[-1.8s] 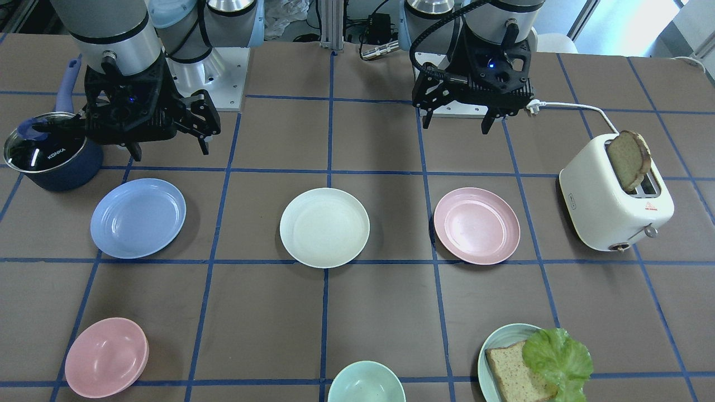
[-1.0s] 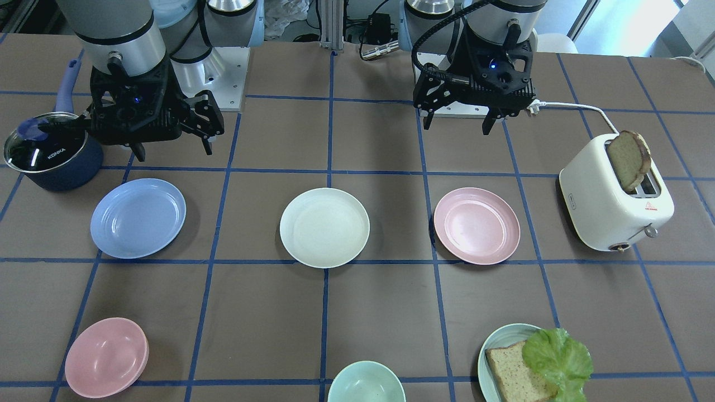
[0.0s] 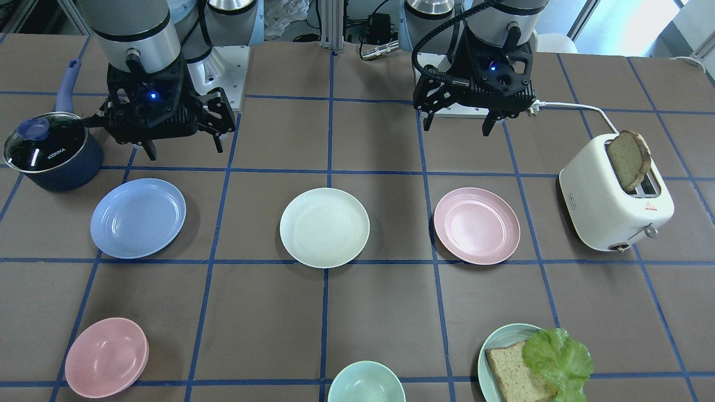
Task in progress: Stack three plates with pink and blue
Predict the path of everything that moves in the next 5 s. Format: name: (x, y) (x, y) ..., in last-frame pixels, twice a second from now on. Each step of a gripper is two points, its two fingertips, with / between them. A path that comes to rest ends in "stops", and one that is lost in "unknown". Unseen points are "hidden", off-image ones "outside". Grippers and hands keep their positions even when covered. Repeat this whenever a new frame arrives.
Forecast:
robot's left gripper: (482, 131)/(428, 127) (482, 132)/(428, 127) (482, 132)/(428, 128) (481, 133)/(428, 128) (481, 133)/(428, 129) (480, 137)/(427, 133) (471, 170)/(422, 167) (471, 187)/(426, 188) (459, 210)/(424, 211) (454, 225)/(432, 227) (450, 229)/(430, 231)
robot's right gripper: (218, 148)/(158, 155) (219, 148)/(159, 155) (215, 149)/(155, 156) (210, 150)/(150, 157) (166, 160)/(105, 162) (122, 169)/(69, 167) (106, 189)/(58, 192) (108, 210)/(65, 217) (116, 225)/(78, 233) (116, 229)/(83, 237) (109, 224)/(96, 228)

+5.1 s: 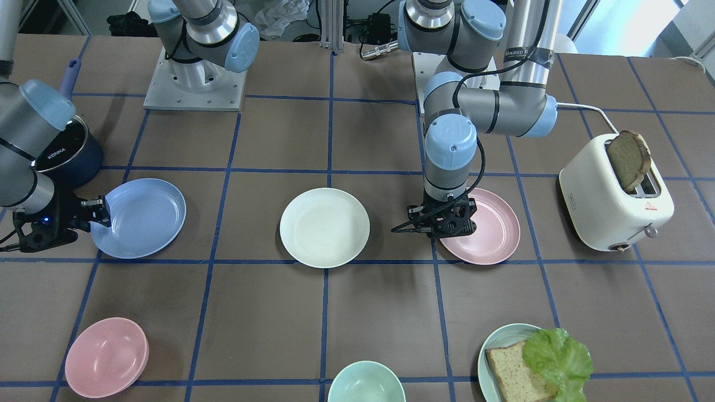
blue plate: (139, 218) (143, 216) (144, 216) (145, 217) (145, 218) (128, 217) (112, 215) stops
pink plate: (477, 226) (477, 226) (474, 226) (468, 228) (463, 229) (414, 221) (367, 214) (348, 215) (330, 217) (324, 218) (324, 219)
robot's left gripper: (449, 229)/(430, 231) (444, 230)/(434, 231) (441, 228)/(439, 229) (437, 227)/(435, 227) (412, 225)/(411, 225) (364, 219)/(362, 219) (314, 218)/(312, 218) (287, 224)/(286, 224) stops
robot's right gripper: (107, 223)/(99, 226) (104, 221)/(99, 222) (109, 221)/(96, 223) (111, 222)/(99, 224) (103, 223)/(101, 223) (76, 218)/(74, 219) (62, 217)/(60, 217) stops

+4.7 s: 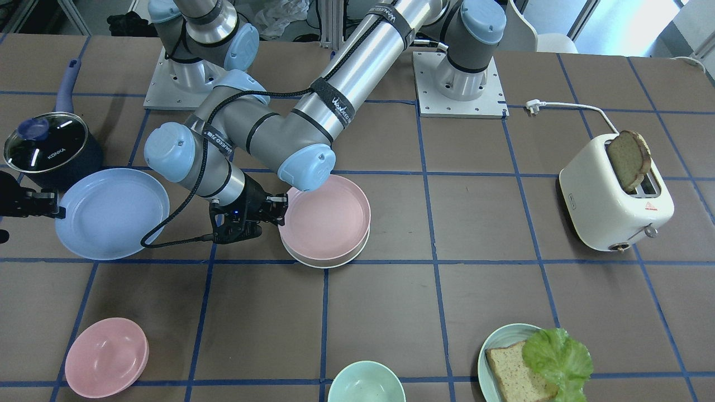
blue plate: (112, 213) (113, 213) (114, 213) (116, 214) (120, 217) (126, 219) (160, 230) (200, 241) (243, 240) (284, 227) (306, 223)
robot's left gripper: (284, 223)/(283, 224) (284, 226)/(282, 226) (285, 227)/(284, 227) (287, 229)/(281, 230) (298, 218)/(265, 227) (326, 213)/(282, 223) (379, 197)/(330, 205) (425, 169)/(374, 173) (451, 149)/(398, 151) (470, 134)/(415, 136) (481, 132)/(425, 130)
robot's right gripper: (64, 216)/(62, 216) (65, 216)/(63, 216) (65, 216)/(63, 216) (66, 216)/(64, 216) (66, 217)/(64, 217) (79, 220)/(77, 221) (116, 228)/(114, 228) (155, 237)/(153, 237) (206, 233)/(204, 233) (244, 218)/(242, 218) (264, 210)/(262, 210)

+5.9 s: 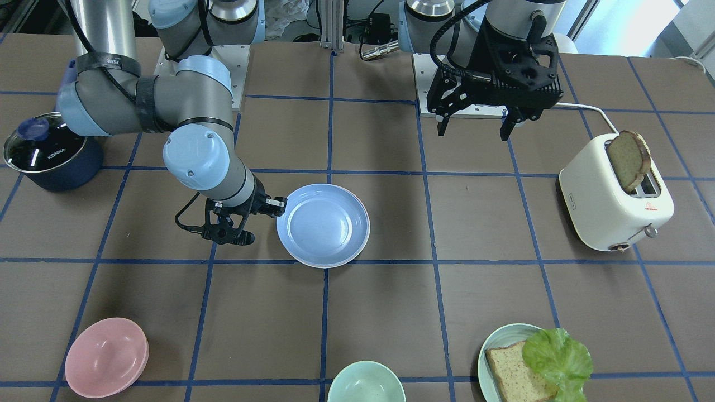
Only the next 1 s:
robot's right gripper: (273, 219)/(246, 216) (219, 214)/(169, 219) (169, 146)/(109, 153)

